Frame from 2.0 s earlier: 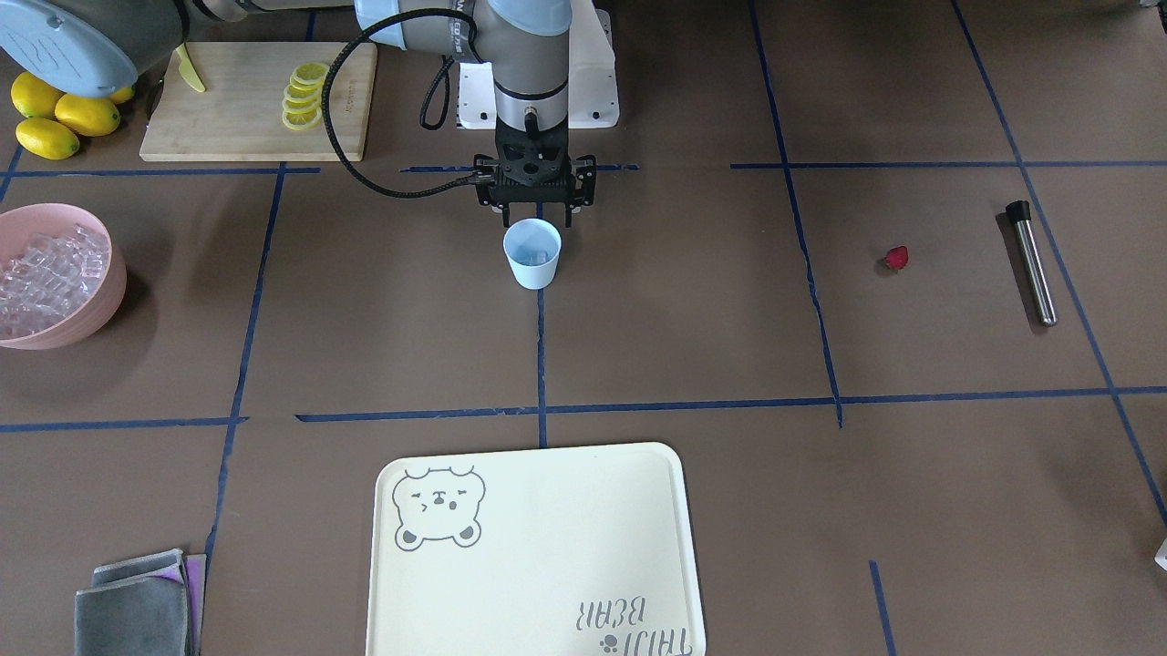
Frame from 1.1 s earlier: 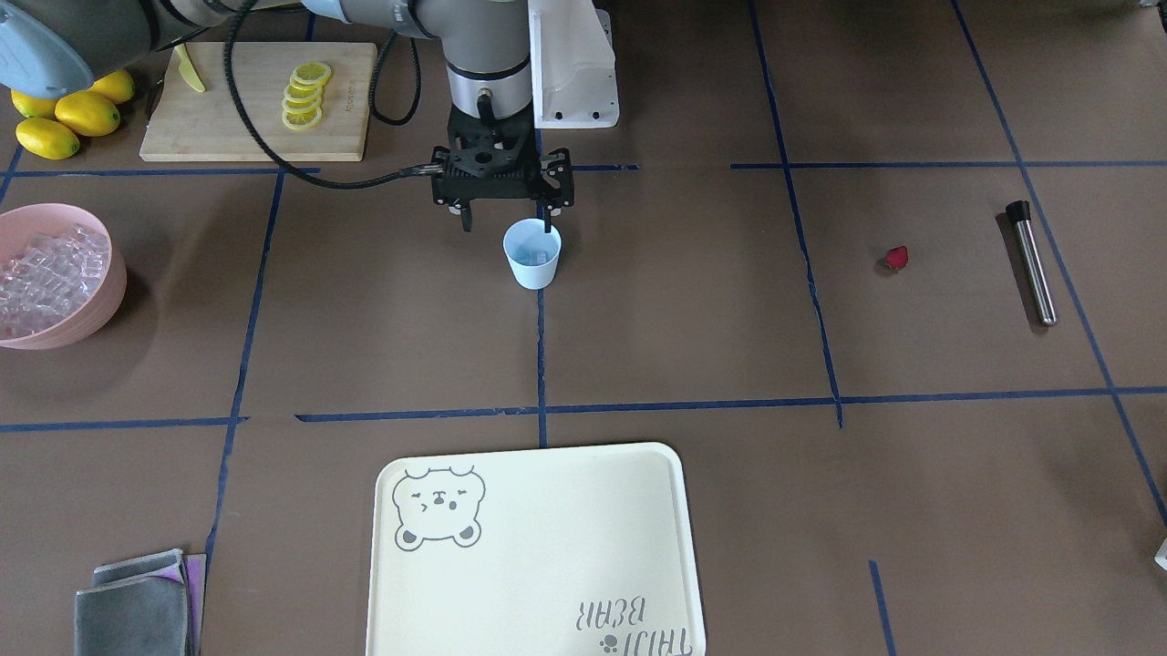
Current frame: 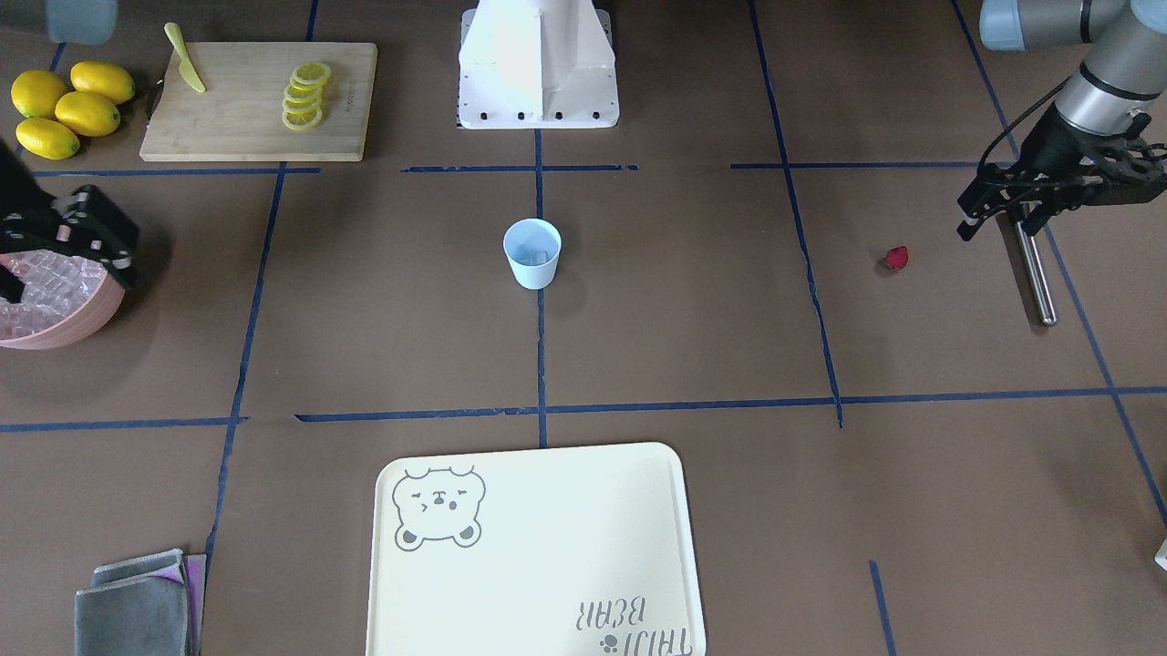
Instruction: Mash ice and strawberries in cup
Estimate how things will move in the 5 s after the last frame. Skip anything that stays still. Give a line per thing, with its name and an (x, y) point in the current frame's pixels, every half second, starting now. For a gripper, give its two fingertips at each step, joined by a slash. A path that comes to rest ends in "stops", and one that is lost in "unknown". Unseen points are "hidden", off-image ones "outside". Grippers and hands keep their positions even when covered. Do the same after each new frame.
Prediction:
red strawberry: (895, 259) (895, 259) (895, 259) (895, 259) (895, 259) (895, 259) (896, 258) (897, 258) (889, 253) (847, 234) (804, 214)
robot's left gripper: (1024, 235)/(964, 239) (951, 235)/(894, 239) (930, 244)/(875, 249) (927, 252)/(873, 257) (920, 258)/(867, 263) (918, 259)/(870, 264) (915, 260)/(873, 264) (912, 261)/(876, 264) (905, 262)/(882, 264) (899, 255)/(880, 256) (858, 214)/(837, 216)
robot's right gripper: (155, 285)/(56, 299) outside outside stops

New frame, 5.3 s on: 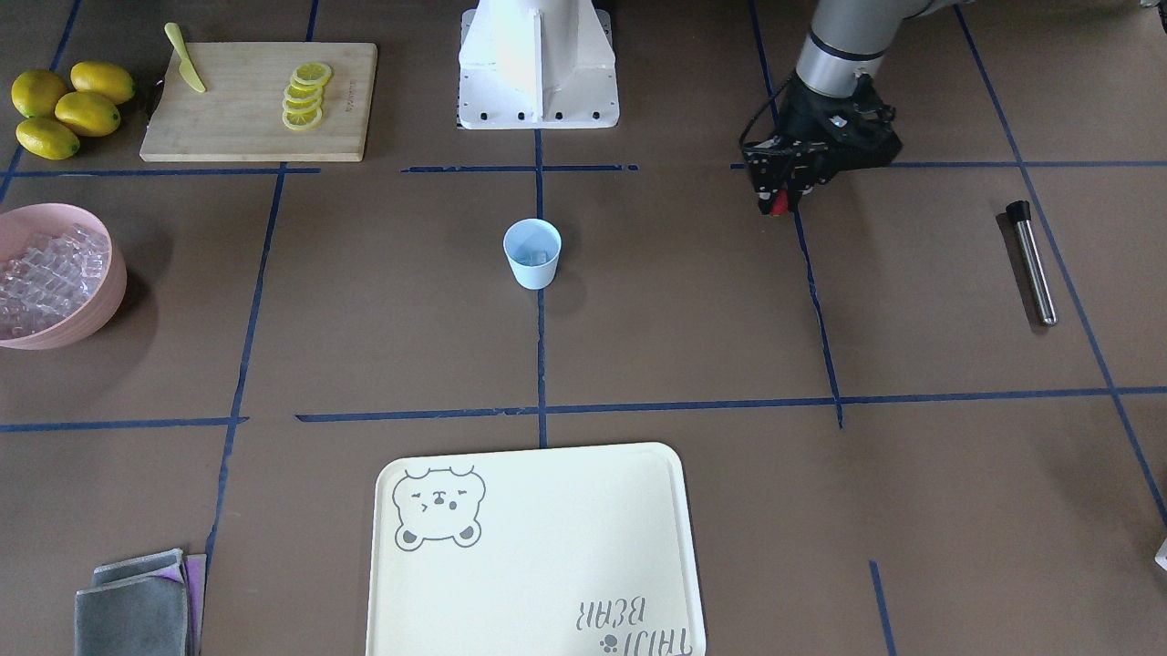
red strawberry: (779, 202) (666, 207) (584, 212) (562, 218) (540, 225) (538, 235) (541, 247) stops
robot's left gripper: (790, 209)/(769, 211) (658, 202)/(636, 205) (584, 222)/(561, 225) (551, 229)/(529, 231) (545, 230)/(524, 232) (544, 229)/(519, 232) (565, 221)/(501, 226) (605, 220)/(538, 220) (717, 213)/(645, 213) (855, 234)/(780, 230) (1018, 235)/(940, 231)

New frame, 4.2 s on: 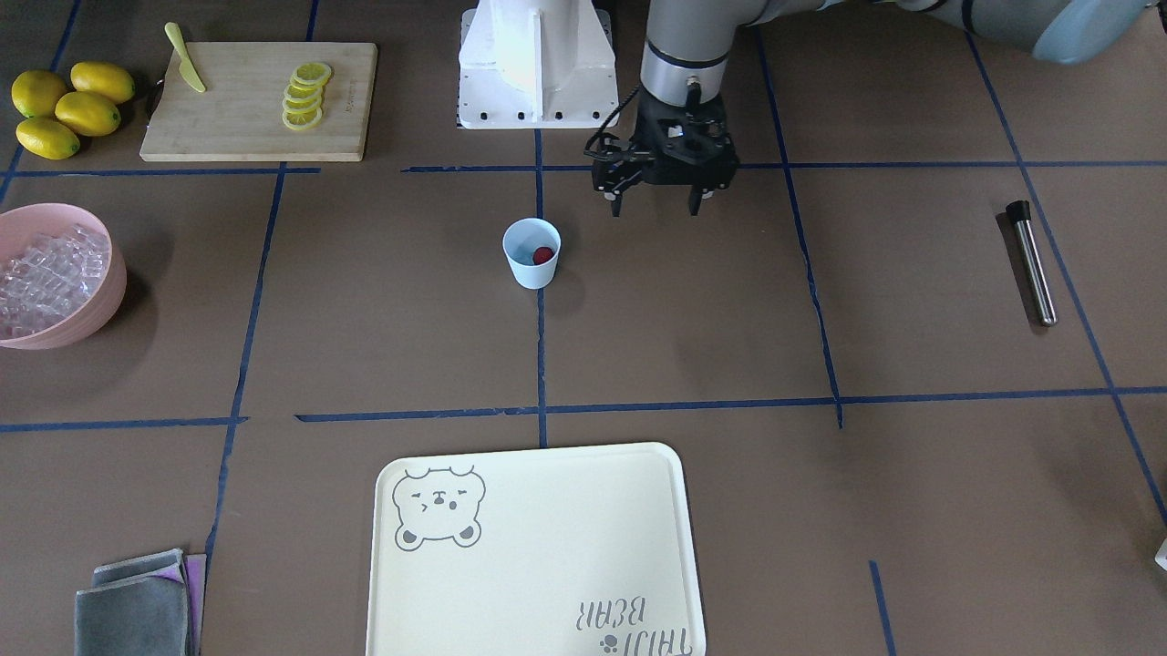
robot's left gripper: (765, 219)/(692, 218) (913, 238)/(837, 234) (1068, 228)/(989, 225) (1107, 241)/(1037, 237) (1111, 258)/(1050, 258) (1088, 273)/(1034, 277) (1071, 278)/(1016, 282) (1068, 279)/(1013, 282) (1064, 287)/(1009, 290) (1055, 291)/(1011, 293) (1038, 294)/(1022, 294)

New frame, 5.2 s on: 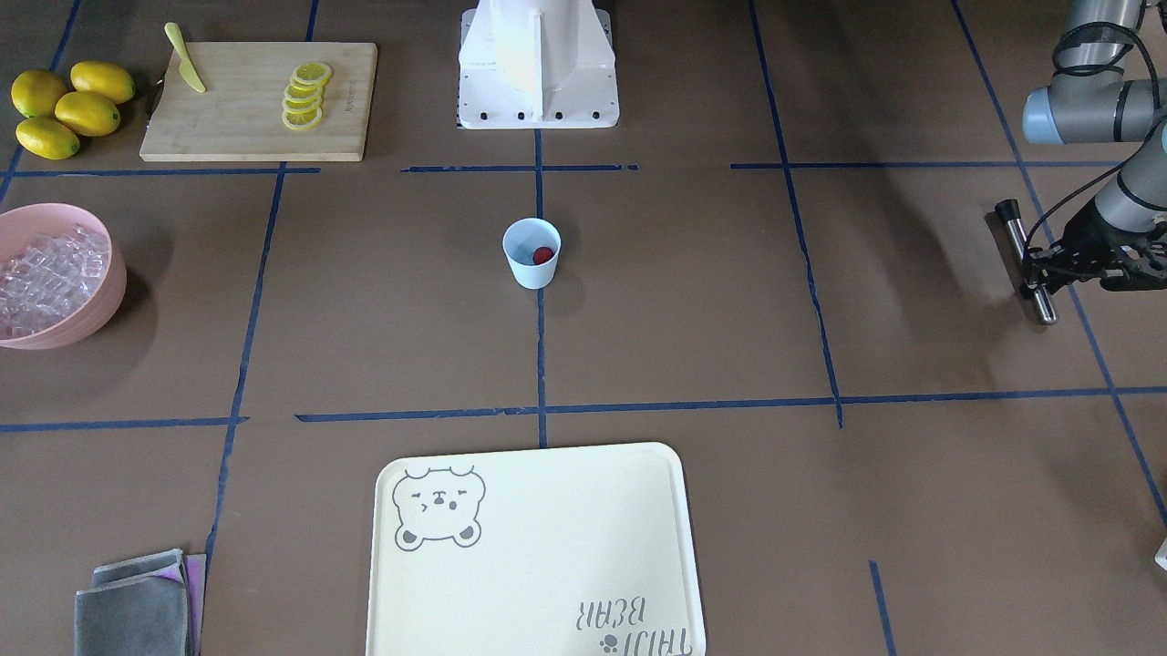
steel muddler with black tip: (1027, 261) (1023, 254) (993, 251) (906, 253) (811, 240) (716, 228) (630, 216) (597, 206) (563, 197) (539, 194) (530, 202)
robot's left gripper: (1037, 293)/(1020, 293) (1030, 286)/(1012, 283) (1034, 293)/(1011, 286) (923, 283)/(899, 270) (805, 247)/(783, 230) (691, 252)/(673, 234) (639, 209)/(621, 190) (572, 178)/(554, 160) (549, 179)/(531, 162) (534, 194)/(517, 177) (531, 200)/(513, 184)

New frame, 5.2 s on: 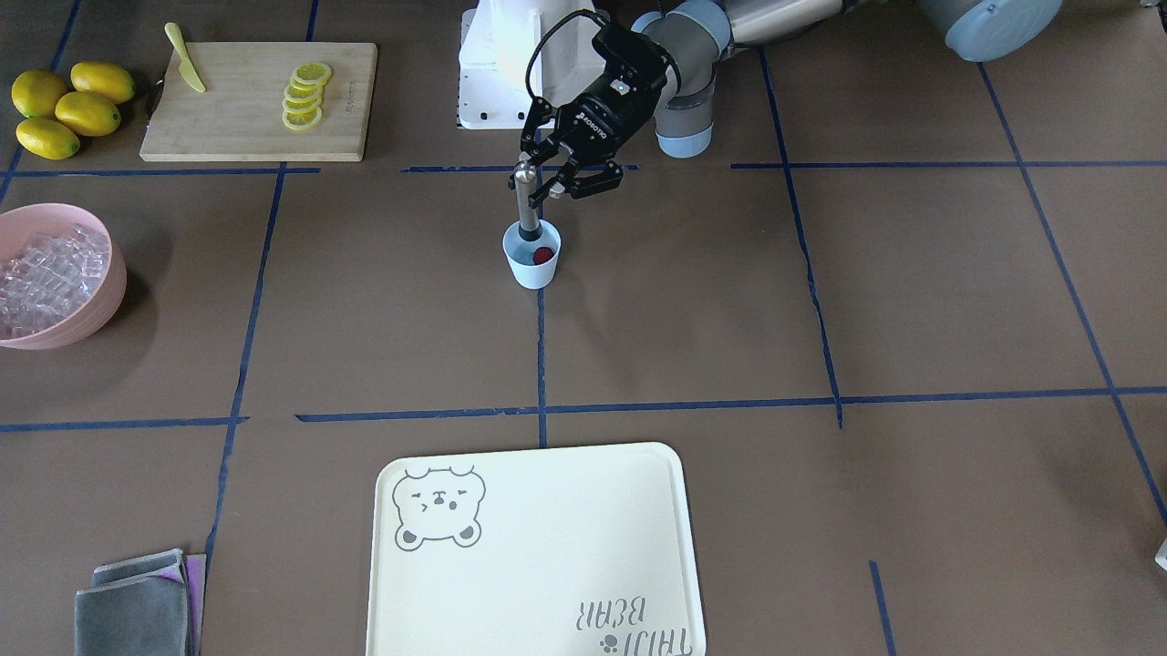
steel muddler with black tip: (527, 204) (524, 211) (525, 219) (528, 227) (530, 219) (532, 202) (554, 198) (697, 275) (816, 279) (935, 283) (1031, 284)
robot's left gripper: (527, 203)/(510, 187) (522, 210)/(505, 194) (527, 223)/(510, 208) (528, 228)/(511, 213) (517, 214)/(500, 198) (513, 175)/(494, 157) (549, 200)/(528, 180) (721, 307)/(698, 288) (905, 377)/(882, 365) (1019, 352)/(1000, 347) (1049, 326)/(1031, 325)

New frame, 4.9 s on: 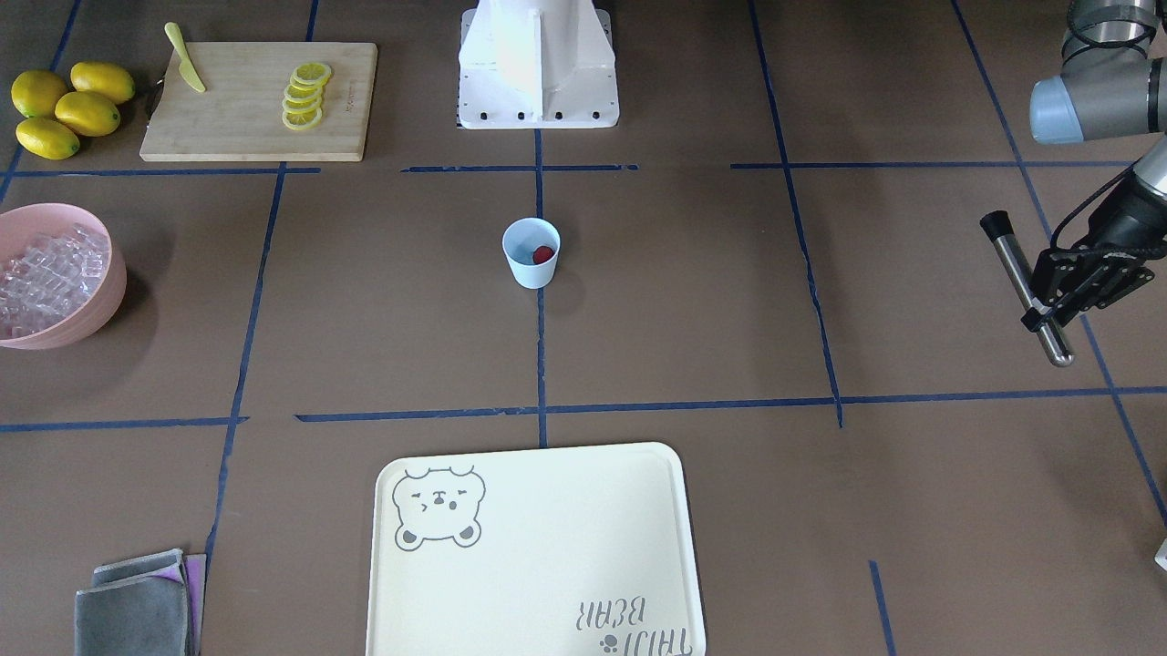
steel muddler with black tip: (1027, 286) (1047, 278) (1066, 270) (1059, 270) (1052, 270) (1044, 271) (1036, 277) stops
robot's left gripper: (1042, 332)/(1024, 330) (1065, 309)/(1046, 308) (1080, 310)/(1061, 311) (1073, 313)/(1054, 314) (1055, 310)/(1036, 310) (1056, 307)/(1037, 308) (1055, 307)/(1036, 307) (1076, 305)/(1018, 306) (1124, 297)/(1059, 291) outside/(1165, 270) outside

